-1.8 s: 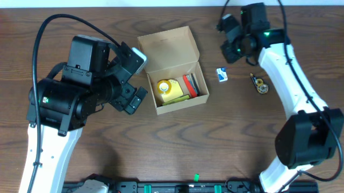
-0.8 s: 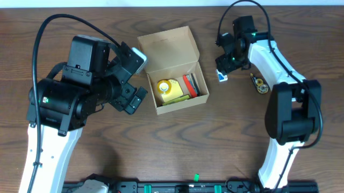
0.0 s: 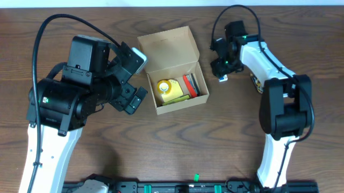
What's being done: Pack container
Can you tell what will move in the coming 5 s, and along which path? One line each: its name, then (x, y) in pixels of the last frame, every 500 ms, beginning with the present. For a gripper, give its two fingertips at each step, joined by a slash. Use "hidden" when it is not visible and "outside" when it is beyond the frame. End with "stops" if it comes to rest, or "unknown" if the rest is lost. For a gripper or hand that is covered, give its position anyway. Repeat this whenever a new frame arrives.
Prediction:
open cardboard box: (173, 71) (173, 71) (173, 71) (173, 71) (173, 71) (173, 71) (173, 71) (173, 71) (172, 76) (170, 80) (171, 80)
small blue and white packet: (221, 75) (222, 75) (223, 75) hidden hidden hidden hidden (167, 99) (166, 104) hidden hidden
robot's right gripper: (214, 74)/(226, 68) (217, 75)/(227, 71) (220, 74)/(225, 72) (216, 60)/(221, 58) (186, 58)/(191, 54) (171, 87)/(174, 82) (170, 99)/(171, 92) (167, 103)/(168, 97) (165, 108)/(165, 102) (171, 110)/(170, 105) (170, 114)/(169, 109)

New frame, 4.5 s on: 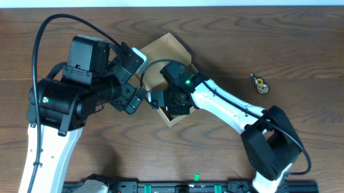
robot's right gripper: (171, 110)/(170, 105) (170, 114)/(169, 109) (167, 111)/(166, 105) (161, 109)/(162, 103) (168, 112)/(168, 106) (172, 110)/(173, 105) (174, 113)/(174, 108) (174, 114)/(173, 109) (170, 118)/(169, 112) (171, 121)/(168, 108) (171, 121)/(168, 105)

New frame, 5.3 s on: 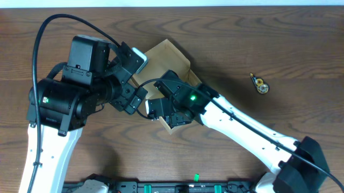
correction tape dispenser: (260, 84) hidden (260, 84) (260, 84) (260, 84) (260, 84) (260, 84) (260, 84) (260, 84) (260, 84) (243, 70)
robot's right gripper: (175, 118)/(171, 97) (178, 108)/(178, 89) (214, 69)/(228, 53) (247, 71)/(265, 61) (250, 84)/(266, 76) (251, 86)/(266, 79) (253, 87)/(268, 80) (254, 85)/(268, 78) (254, 85)/(267, 78) (254, 85)/(262, 81) (246, 76)/(253, 73)

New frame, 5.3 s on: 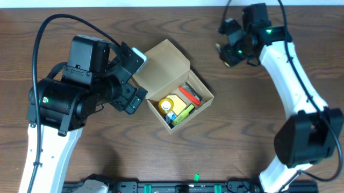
open cardboard box: (171, 86) (171, 86) (171, 86) (171, 86) (172, 86) (172, 86) (172, 83) (171, 77) (173, 72) (174, 69) (174, 69)
small blue and white packet: (170, 117) (170, 117) (170, 117) (171, 117) (173, 116) (173, 116) (169, 113) (162, 106) (158, 98) (158, 95) (157, 94)
correction tape dispenser: (226, 56) (201, 70) (197, 84) (194, 95) (193, 101) (192, 101) (190, 100) (186, 98) (184, 95) stops
robot's right gripper: (220, 56)/(227, 51) (189, 79)/(195, 73) (190, 93)/(196, 88) (188, 95)/(199, 87) (183, 91)/(192, 84) (191, 79)/(202, 70) (198, 80)/(198, 80) (198, 80)/(198, 80) (200, 79)/(200, 79) (200, 78)/(200, 78) (191, 73)/(204, 73)

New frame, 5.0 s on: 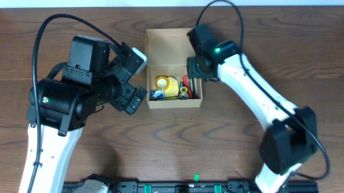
open cardboard box: (174, 69) (174, 69) (174, 69) (174, 69) (174, 69) (174, 69) (174, 69) (174, 69) (174, 66) (174, 66) (171, 78)
small blue and white packet: (157, 94) (157, 94) (157, 94) (157, 94) (157, 94) (157, 94) (157, 94) (157, 94) (157, 94) (157, 94) (153, 102)
correction tape dispenser: (183, 92) (183, 92) (183, 92) (183, 92) (183, 92) (183, 92) (183, 92) (183, 92) (183, 92) (183, 92) (179, 98)
robot's left gripper: (119, 71)/(144, 92) (119, 71)/(144, 92) (121, 59)/(147, 81) (114, 33)/(142, 46) (104, 26)/(127, 30) (120, 29)/(122, 29) (128, 38)/(128, 38) (147, 46)/(147, 45) (153, 46)/(153, 45) (151, 39)/(151, 39) (150, 30)/(150, 30)
robot's right gripper: (191, 70)/(204, 70) (195, 57)/(216, 53) (206, 40)/(232, 33) (213, 37)/(236, 27) (204, 45)/(226, 35) (218, 35)/(218, 35) (219, 40)/(219, 40) (201, 47)/(201, 47) (193, 38)/(193, 38) (193, 32)/(193, 32) (188, 30)/(188, 30)

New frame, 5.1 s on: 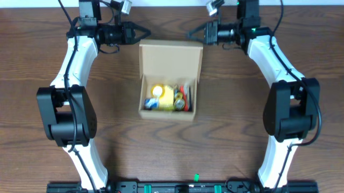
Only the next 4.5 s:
open cardboard box: (170, 80) (166, 96) (166, 98) (166, 98) (166, 97) (164, 96) (163, 96) (162, 95) (164, 86) (166, 72)
small blue and white packet: (152, 103) (146, 118) (145, 119) (145, 119) (145, 119) (145, 121) (145, 121) (146, 121) (148, 113) (150, 100)
correction tape dispenser: (178, 100) (169, 123) (169, 124) (169, 124) (169, 124) (169, 123) (170, 122) (170, 121) (172, 111) (174, 97)
robot's left gripper: (150, 34)/(150, 34) (147, 43)/(147, 43) (122, 58)/(123, 58) (120, 86)/(121, 86) (124, 98)/(124, 98) (133, 100)/(133, 100) (130, 106)/(130, 106) (132, 105)/(132, 104) (137, 95)/(137, 95) (138, 80)/(140, 79)
robot's right gripper: (187, 39)/(187, 39) (189, 51)/(189, 51) (224, 62)/(224, 62) (211, 99)/(211, 99) (198, 107)/(198, 107) (190, 93)/(190, 93) (198, 106)/(198, 106) (190, 105)/(190, 105) (191, 92)/(191, 92) (192, 76)/(192, 76)

